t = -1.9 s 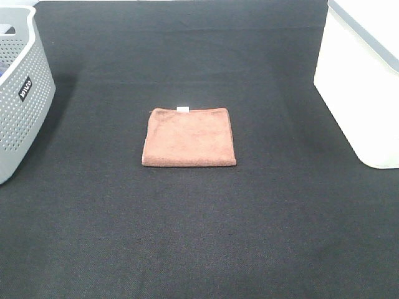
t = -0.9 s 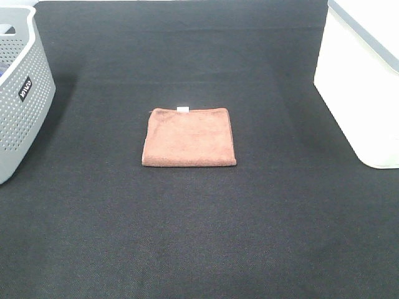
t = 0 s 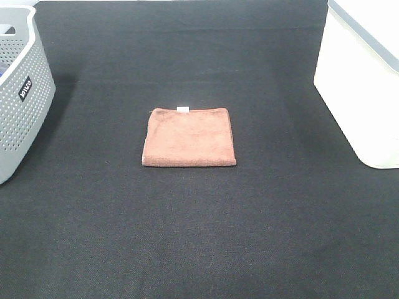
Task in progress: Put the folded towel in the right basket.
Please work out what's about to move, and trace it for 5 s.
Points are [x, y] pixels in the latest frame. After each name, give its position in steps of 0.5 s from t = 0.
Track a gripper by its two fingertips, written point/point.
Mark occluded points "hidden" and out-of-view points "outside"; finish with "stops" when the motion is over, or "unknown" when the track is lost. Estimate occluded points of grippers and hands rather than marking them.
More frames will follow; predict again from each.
black robot gripper: outside outside outside outside outside outside [289, 15]/[329, 16] [252, 70]/[287, 72] [225, 113]/[257, 118] [216, 132]/[240, 137] [215, 136]/[226, 137]

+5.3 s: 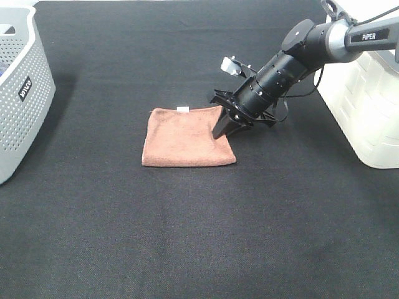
folded orange towel: [188, 138] [190, 131] [228, 77] [294, 36] [360, 5] [391, 35] hidden hidden hidden hidden hidden
black robot gripper: [215, 138]/[219, 136] [216, 118]/[219, 118] [223, 45]/[227, 45] outside outside outside outside outside outside outside outside

